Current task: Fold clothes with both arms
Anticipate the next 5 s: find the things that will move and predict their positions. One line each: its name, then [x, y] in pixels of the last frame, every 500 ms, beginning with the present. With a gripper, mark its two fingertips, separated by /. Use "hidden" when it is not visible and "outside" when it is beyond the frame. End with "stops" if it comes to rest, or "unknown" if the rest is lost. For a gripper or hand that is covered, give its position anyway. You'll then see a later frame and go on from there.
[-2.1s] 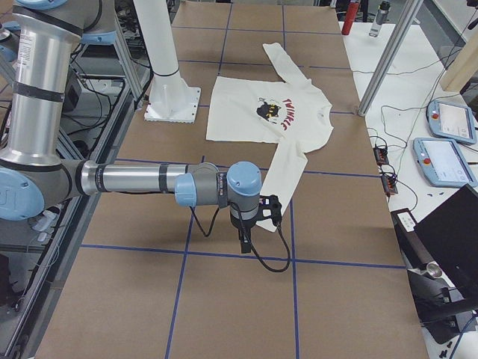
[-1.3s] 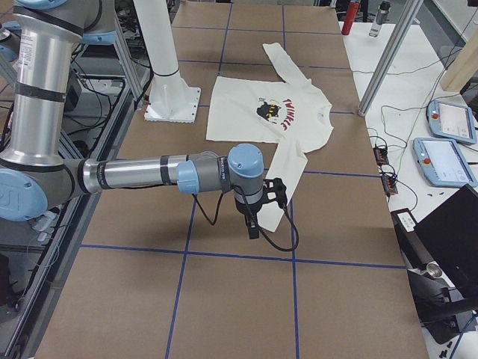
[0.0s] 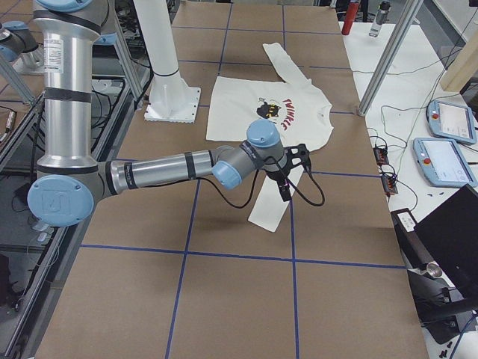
robot's right gripper: [283, 177]/[289, 198] [280, 207]/[283, 226] [275, 218]/[277, 234] [274, 216]/[276, 230] [273, 221]/[275, 233] [273, 224]/[275, 232] [277, 221]/[277, 221] [286, 185]/[286, 186] [298, 132]/[298, 132] [310, 94]/[310, 94] [307, 80]/[307, 80]

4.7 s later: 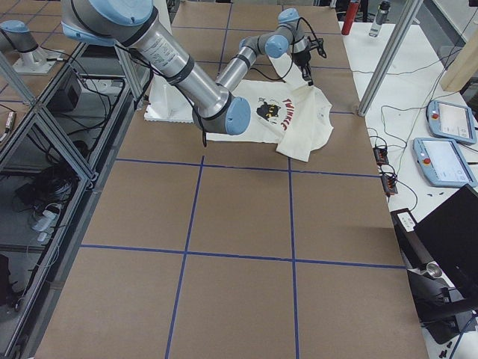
robot's left gripper: outside outside outside outside outside outside/[273, 5] [273, 18]/[266, 24] [269, 31]/[262, 38] [269, 40]/[263, 46] stops
robot's right gripper: [311, 87]/[311, 87] [302, 79]/[302, 79] [296, 67]/[296, 68] [296, 62]/[295, 66] [307, 54]/[306, 64] [322, 68]/[325, 80] [325, 104]/[335, 119] [316, 116]/[327, 132] stops

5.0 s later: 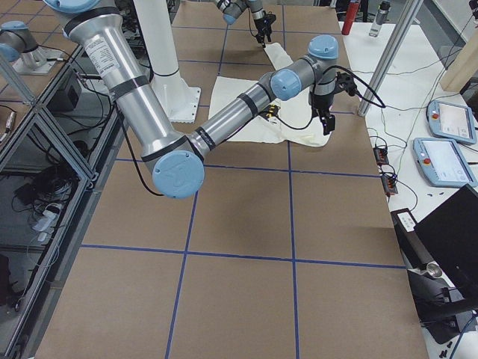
robot's left gripper: [270, 43]/[264, 49] [269, 43]/[264, 48] [268, 43]/[263, 48] [268, 43]/[263, 48] [268, 44]/[263, 48] [266, 46]/[264, 48] [266, 47]/[266, 47] [278, 47]/[278, 47] [301, 49]/[301, 50] [314, 63]/[314, 64] [300, 95]/[300, 95]

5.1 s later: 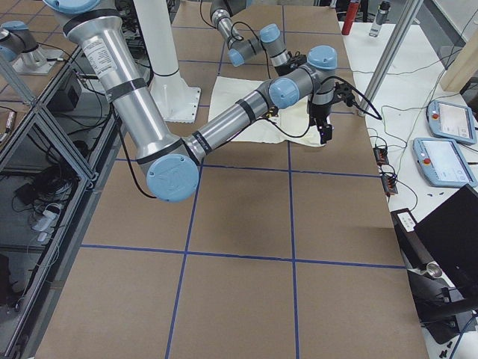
robot's left gripper: [298, 101]/[297, 101] [293, 114]/[293, 115] [293, 113]/[288, 119] [293, 99]/[286, 106] [303, 58]/[294, 64] [304, 35]/[294, 42] [300, 32]/[290, 39] stops
robot's right gripper: [313, 126]/[323, 143] [313, 127]/[323, 143] [313, 127]/[323, 143] [308, 123]/[318, 139] [304, 108]/[312, 121] [299, 99]/[305, 108] [288, 108]/[294, 113] [285, 114]/[290, 117] [284, 118]/[288, 119] [283, 120]/[287, 122] [285, 121]/[286, 122]

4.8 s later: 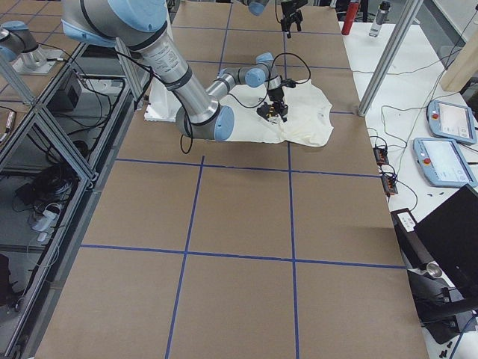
robot's left gripper: [299, 33]/[289, 39] [299, 33]/[289, 39] [299, 33]/[290, 39] [299, 33]/[290, 39] [299, 33]/[290, 39] [291, 30]/[284, 35] [267, 41]/[264, 45] [242, 63]/[243, 65] [227, 71]/[228, 74] [225, 73]/[225, 76] [223, 75]/[223, 78]
robot's right gripper: [284, 121]/[286, 122] [290, 121]/[290, 121] [303, 128]/[303, 128] [308, 134]/[309, 134] [307, 126]/[314, 130] [291, 107]/[295, 120] [250, 103]/[248, 119] [231, 107]/[226, 123] stops

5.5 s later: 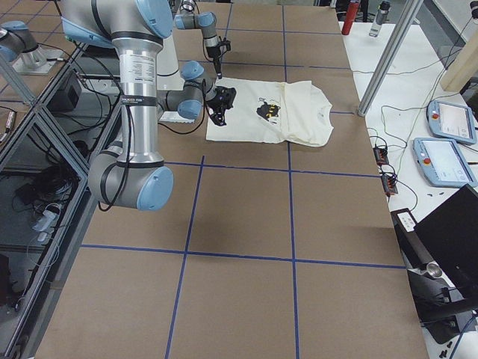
robot's right gripper: [232, 108]/[226, 124] [232, 108]/[226, 124] [232, 109]/[226, 125] [232, 109]/[225, 125] [231, 112]/[224, 127] [224, 124]/[218, 135] [215, 129]/[209, 140] [210, 133]/[205, 142] [209, 135]/[204, 142] [207, 139]/[206, 139] [209, 138]/[209, 138]

